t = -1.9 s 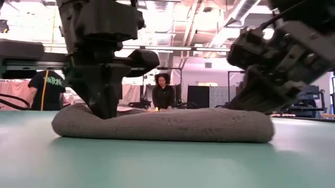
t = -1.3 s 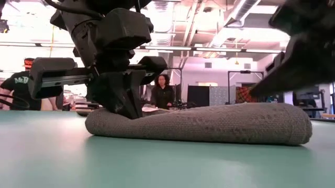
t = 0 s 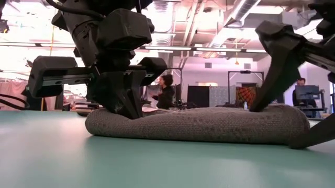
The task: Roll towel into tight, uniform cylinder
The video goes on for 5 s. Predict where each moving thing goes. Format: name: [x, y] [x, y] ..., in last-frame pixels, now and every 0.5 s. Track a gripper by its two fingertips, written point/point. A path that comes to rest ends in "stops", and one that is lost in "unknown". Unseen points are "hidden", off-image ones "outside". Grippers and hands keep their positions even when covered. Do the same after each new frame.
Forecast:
gray towel: [198, 124] [186, 125] [209, 112] [217, 115] [225, 118] [239, 118] [262, 115] [264, 113] [264, 113] [261, 113] [258, 115]
left gripper: [136, 120]/[142, 119] [138, 120]/[143, 119] [129, 117]/[135, 116] [144, 117]/[151, 116] [159, 118]/[166, 116] [167, 123]/[173, 121] [162, 135]/[167, 132] [178, 105]/[182, 102] [218, 79]/[221, 75] [223, 85]/[227, 80] [221, 101]/[225, 98]
right gripper: [253, 111]/[291, 146] [254, 122]/[263, 137] [272, 69]/[277, 75] [279, 81]/[284, 86] [285, 92]/[291, 97] [298, 103]/[304, 106] [320, 111]/[328, 114] [315, 113]/[321, 115] [313, 113]/[319, 115] [305, 112]/[311, 115] [298, 112]/[304, 115]

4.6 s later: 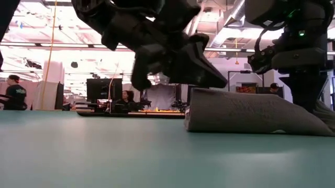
gray towel: [261, 113] [258, 116] [256, 114] [252, 111] [248, 114] [240, 115] [235, 116] [234, 117] [233, 116] [233, 118] [229, 121]
left gripper: [223, 88]/[227, 83] [220, 106]/[223, 102] [213, 119]/[217, 117] [210, 119]/[214, 117] [197, 120]/[202, 118] [179, 121]/[184, 119] [168, 122]/[174, 120] stops
right gripper: [303, 112]/[309, 114] [297, 113]/[303, 115] [285, 98]/[290, 100] [267, 75]/[271, 78] [268, 89]/[273, 91] outside outside outside [288, 92]/[332, 105] [287, 88]/[330, 108] [291, 117]/[323, 138]

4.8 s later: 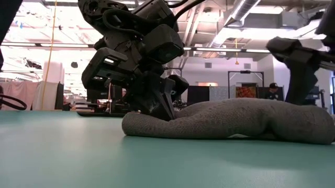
gray towel: [231, 121] [227, 118] [234, 109] [240, 111] [242, 112] [240, 112] [237, 114] [239, 118] [247, 118] [250, 115] [250, 114]
left gripper: [170, 122]/[175, 120] [167, 121]/[173, 119] [157, 117]/[163, 115] [152, 105]/[158, 102] [162, 74]/[167, 70] [172, 52]/[177, 46] [174, 96]/[180, 91] [186, 111]/[191, 108] [197, 114]/[202, 111] stops
right gripper: [288, 114]/[334, 139] [297, 113]/[313, 128] [308, 87]/[318, 95] [315, 105]/[326, 112] [318, 112]/[328, 119] [316, 112]/[326, 119] [314, 111]/[324, 118] [312, 111]/[323, 118] [312, 108]/[324, 115] outside outside

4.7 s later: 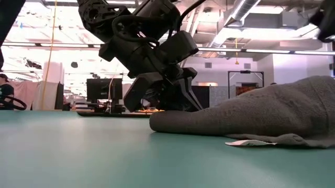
gray towel: [250, 114] [249, 114] [244, 119] [235, 124] [222, 123] [201, 123] [188, 121] stops
left gripper: [199, 113]/[204, 111] [198, 113]/[203, 111] [192, 114]/[197, 111] [184, 114]/[189, 112] [173, 114]/[177, 112] [151, 113]/[155, 111] [137, 112]/[141, 110] outside outside outside [67, 1]/[70, 0]
right gripper: outside [260, 88]/[265, 92] [261, 101]/[266, 104] [256, 113]/[262, 116] [244, 112]/[249, 115] [228, 112]/[233, 115] [216, 98]/[220, 101] outside outside outside [284, 7]/[286, 10]

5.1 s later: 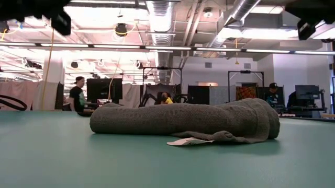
left gripper: [67, 1]/[70, 0] [79, 25]/[81, 22] [82, 35]/[84, 32] [81, 44]/[83, 41] stops
right gripper: [284, 7]/[286, 10] [282, 34]/[284, 37] [282, 40]/[285, 44] stops

